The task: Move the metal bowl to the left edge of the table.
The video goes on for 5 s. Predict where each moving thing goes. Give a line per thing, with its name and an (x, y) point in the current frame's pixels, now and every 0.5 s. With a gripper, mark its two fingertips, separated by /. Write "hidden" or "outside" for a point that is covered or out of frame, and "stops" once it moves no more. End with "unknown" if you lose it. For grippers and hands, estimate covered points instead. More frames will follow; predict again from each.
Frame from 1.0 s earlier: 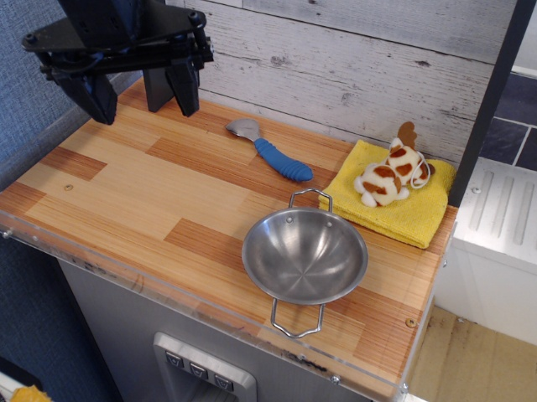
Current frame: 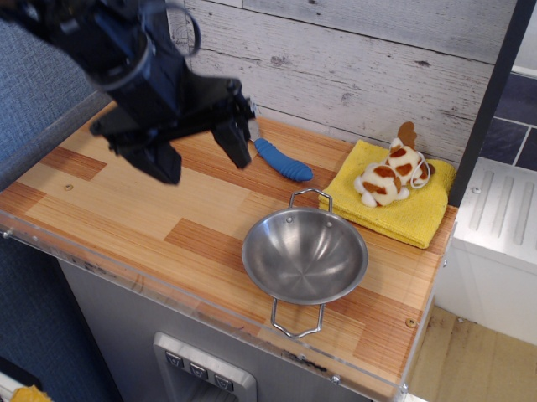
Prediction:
metal bowl with two handles: (305, 258) (305, 258) (305, 258) (316, 255) (328, 253) (323, 236) (298, 204) (226, 171) (170, 138) (125, 130) (101, 130)
black robot gripper: (173, 183)/(243, 167) (181, 233)/(245, 219) (213, 262)/(273, 249) (242, 262)/(279, 254) (270, 261)/(285, 260) (263, 244)/(277, 242) (235, 215)/(250, 212) (167, 191)/(182, 185) (116, 166)/(132, 154) (79, 164)/(93, 149) (63, 165)/(76, 151)

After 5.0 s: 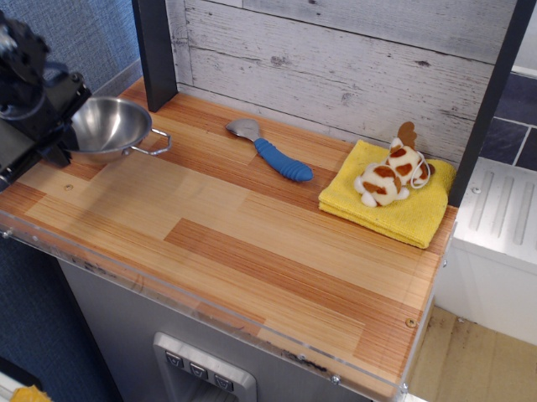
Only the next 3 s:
metal bowl with two handles: (101, 130) (129, 140) (143, 143) stops
black robot gripper: (63, 165)/(76, 151) (95, 177)/(107, 162) (112, 184)/(123, 170) (116, 193)/(132, 171) (112, 202)/(146, 162) (110, 178)/(148, 134) (102, 141)/(143, 91)

